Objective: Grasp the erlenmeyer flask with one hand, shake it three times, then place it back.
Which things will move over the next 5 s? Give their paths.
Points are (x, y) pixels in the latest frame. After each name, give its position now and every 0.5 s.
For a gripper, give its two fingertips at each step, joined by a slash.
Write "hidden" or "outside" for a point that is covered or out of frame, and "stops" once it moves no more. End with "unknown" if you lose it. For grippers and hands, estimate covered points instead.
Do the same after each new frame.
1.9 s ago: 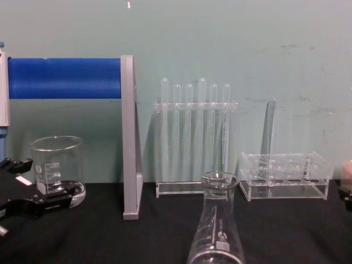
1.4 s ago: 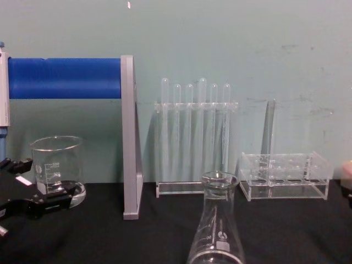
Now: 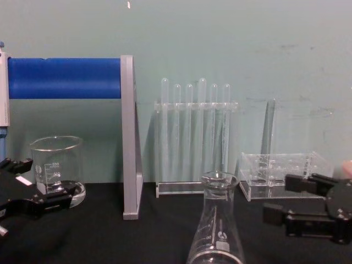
glass erlenmeyer flask: (217, 236) (217, 236) (217, 236) (217, 236) (217, 236) (217, 236) (218, 236) (219, 234) (220, 228) (239, 188) (291, 152)
robot's right gripper: (266, 209)/(288, 179) (233, 212)/(254, 183) (213, 208)/(235, 181) (202, 210)/(225, 183) (199, 211)/(222, 185) (199, 210)/(223, 185) (201, 207)/(220, 187) (205, 202)/(216, 191) (205, 202)/(216, 191) (220, 157)/(233, 150) (282, 101)/(300, 99)

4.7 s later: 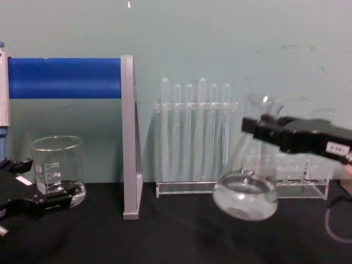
glass erlenmeyer flask: (251, 164) (318, 145) (346, 144) (305, 146) (290, 144) (285, 142) (335, 140) (311, 140) (247, 143) (262, 140) (333, 138)
robot's right gripper: (244, 124)/(260, 119) (312, 97)/(332, 95) (348, 104)/outside (321, 103)/(342, 101) (216, 114)/(235, 108) (233, 106)/(253, 102) (331, 99)/outside (327, 100)/(351, 96) (239, 102)/(260, 97) (240, 100)/(261, 96) (327, 97)/(351, 95)

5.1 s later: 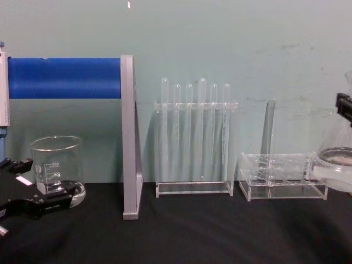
glass erlenmeyer flask: (349, 137) (324, 136) (325, 137) (326, 137) (327, 137) (339, 139) (280, 145) (248, 154) (247, 168) (245, 184) (243, 202)
robot's right gripper: (343, 98)/outside (323, 98)/(347, 95) (236, 102)/(258, 98) (223, 104)/(245, 99) (314, 99)/(337, 96) (347, 100)/outside (268, 106)/(289, 102) (239, 111)/(259, 105) (239, 116)/(259, 110) (239, 150)/(256, 142) (236, 175)/(250, 164)

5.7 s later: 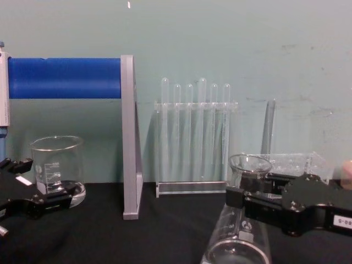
glass erlenmeyer flask: (241, 227) (238, 234) (235, 237) (235, 240) (235, 242) stops
robot's right gripper: (229, 191)/(242, 179) (226, 198)/(238, 186) (222, 202)/(234, 190) (222, 203)/(234, 191) (221, 207)/(233, 195) (221, 210)/(233, 198) (221, 211)/(234, 198) (219, 215)/(235, 197) (214, 221)/(241, 192) (217, 218)/(245, 190) (237, 231)/(261, 200)

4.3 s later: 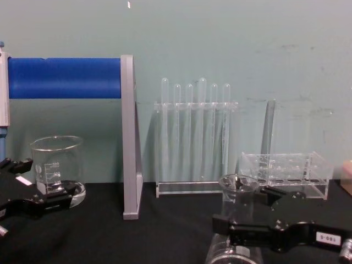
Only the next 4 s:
robot's right gripper: (214, 220)/(241, 192) (224, 225)/(250, 195) (270, 233)/(294, 203) (326, 182)/outside (330, 175)/outside (328, 193)/outside stops

